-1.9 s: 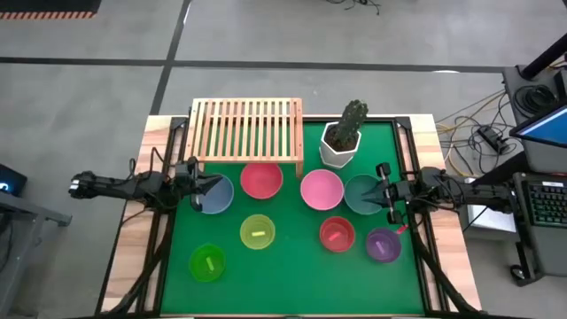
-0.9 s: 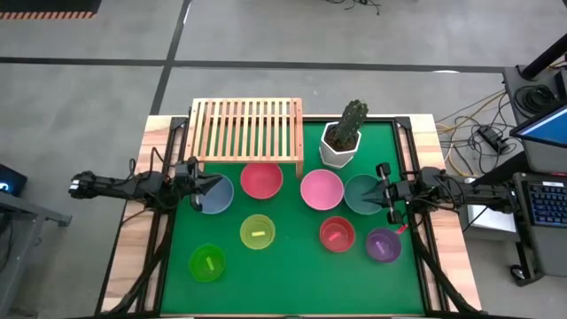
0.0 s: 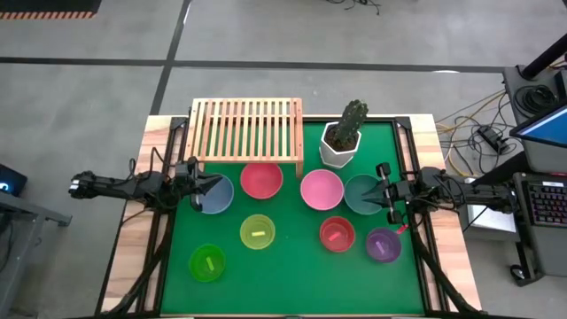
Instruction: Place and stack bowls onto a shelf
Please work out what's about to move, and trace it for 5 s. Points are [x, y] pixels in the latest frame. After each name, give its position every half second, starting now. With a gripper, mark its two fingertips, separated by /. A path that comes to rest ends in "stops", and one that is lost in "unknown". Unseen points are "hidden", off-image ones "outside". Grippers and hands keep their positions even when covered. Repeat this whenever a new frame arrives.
yellow translucent bowl: [257, 231] [257, 231] [257, 231] [257, 231] [257, 231] [257, 231] [257, 231] [257, 231] [257, 231] [262, 226] [255, 180]
robot's left gripper: [221, 177]/[221, 177] [221, 176]/[221, 176] [216, 170]/[216, 170] [212, 167]/[212, 167] [232, 177]/[232, 177] [251, 207]/[251, 207] [260, 237]/[260, 239] [260, 241]/[262, 253] [259, 245]/[260, 250] [260, 251]/[260, 251] [256, 201]/[256, 201]
robot's right gripper: [360, 200]/[360, 197] [363, 195]/[362, 192] [369, 198]/[367, 195] [363, 193]/[362, 190] [355, 188]/[355, 185] stops

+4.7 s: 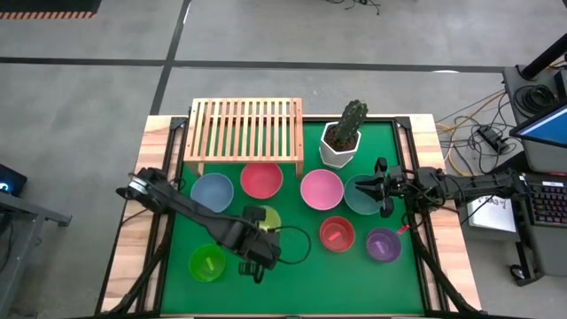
yellow translucent bowl: [264, 222] [250, 160] [232, 137] [214, 125] stops
robot's left gripper: [260, 241]/[260, 241] [251, 178]/[251, 178] [218, 136]/[218, 136] [219, 137]/[219, 137] [219, 134]/[221, 140] [235, 137]/[239, 146] [243, 186]/[246, 196] [238, 183]/[242, 192] [238, 185]/[242, 194] [233, 185]/[237, 194] [233, 186]/[237, 196]
robot's right gripper: [352, 188]/[352, 185] [352, 188]/[352, 185] [352, 188]/[352, 185] [352, 187]/[352, 184] [352, 187]/[352, 184] [352, 187]/[352, 184] [354, 182]/[353, 179] [331, 188]/[331, 185] [334, 204]/[335, 201] [317, 211]/[317, 206] [313, 214]/[314, 208]

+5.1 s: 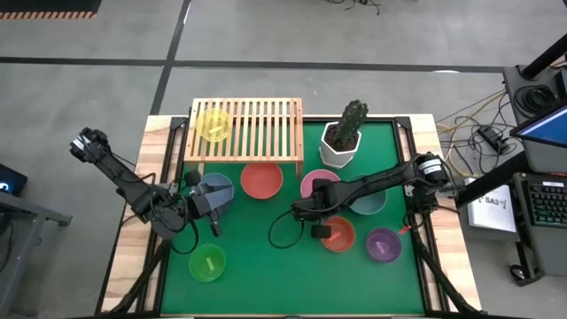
pink bowl: [322, 190] [305, 194] [285, 185] [275, 127] [272, 118] [270, 119] [267, 119] stops
robot's left gripper: [233, 186]/[237, 196] [233, 186]/[237, 195] [226, 176]/[231, 185] [224, 174]/[230, 183] [224, 174]/[230, 183] [224, 174]/[230, 183] [224, 174]/[230, 183] [224, 174]/[230, 183] [231, 186]/[235, 196] [239, 195]/[242, 205] [244, 201]/[247, 211]
robot's right gripper: [314, 213]/[314, 209] [312, 219]/[312, 219] [284, 209]/[284, 209] [273, 147]/[273, 147] [269, 141]/[269, 140] [269, 140]/[269, 137] [266, 137]/[266, 129] [276, 159]/[276, 153] [289, 216]/[288, 211] [308, 233]/[307, 229] [319, 232]/[318, 228]

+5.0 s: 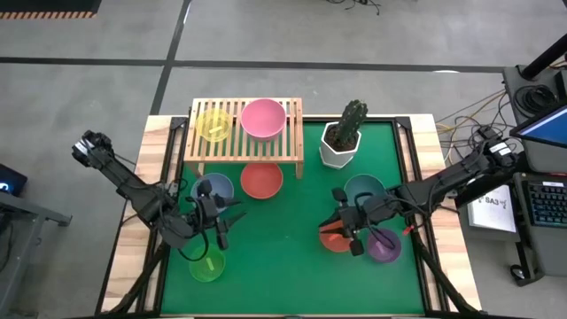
green translucent bowl: [207, 263] [207, 263] [207, 263] [207, 263] [208, 261] [209, 258] [217, 244] [225, 203] [218, 142] [214, 113] [213, 112]
robot's left gripper: [244, 201]/[247, 211] [244, 217]/[247, 225] [231, 249]/[235, 257] [223, 262]/[229, 268] [217, 268]/[223, 274] [219, 271]/[221, 273] [221, 276]/[221, 276] [235, 231]/[235, 231] [228, 160]/[228, 160] [218, 126]/[218, 126] [216, 128]/[216, 128]
robot's right gripper: [319, 232]/[318, 228] [326, 233]/[324, 229] [340, 226]/[338, 221] [346, 218]/[345, 214] [345, 217]/[344, 213] [345, 215]/[344, 211] [343, 211]/[343, 207] stops

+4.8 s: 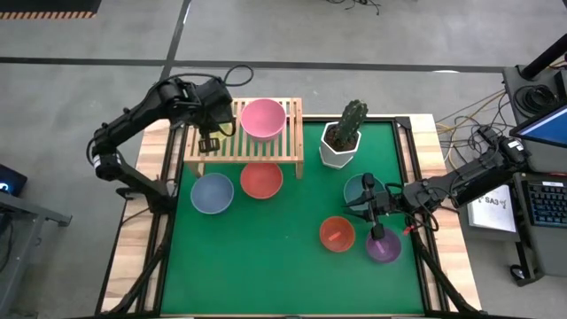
green translucent bowl: [213, 110] [213, 115] [213, 120] stops
large red bowl: [261, 179] [261, 179] [261, 179] [261, 179] [261, 179] [261, 179] [261, 179] [261, 179] [261, 179] [259, 185] [256, 192]
robot's left gripper: [217, 125]/[217, 125] [214, 131]/[214, 131] [213, 133]/[213, 134] [207, 127]/[209, 132] [225, 139]/[226, 143] [237, 177]/[237, 181] [227, 173]/[227, 177] [216, 179]/[215, 184] stops
robot's right gripper: [343, 211]/[342, 207] [343, 211]/[342, 207] [343, 211]/[342, 207] [343, 209]/[342, 205] [329, 210]/[329, 206] [301, 203]/[301, 199] [273, 199]/[273, 196] [259, 201]/[259, 195] [260, 200]/[260, 192] [261, 200]/[261, 198] [258, 214]/[258, 214]

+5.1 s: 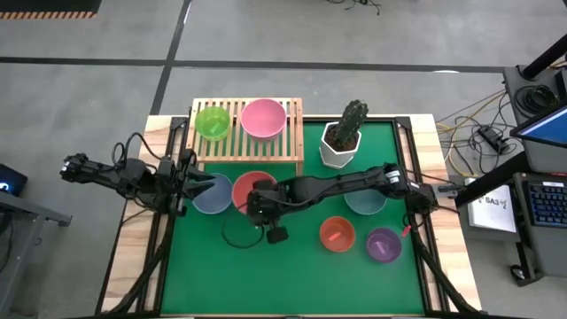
large red bowl: [255, 193] [253, 154] [263, 114] [264, 110] [263, 116] [263, 118] stops
robot's right gripper: [257, 215]/[257, 215] [256, 168]/[256, 168] [260, 130]/[260, 130] [259, 130]/[259, 129] [258, 131]/[259, 126] [258, 131]/[259, 127] [259, 128]/[259, 126] [257, 133]/[259, 120] [244, 118]/[247, 109] [242, 121]/[242, 121] [235, 130]/[235, 130]

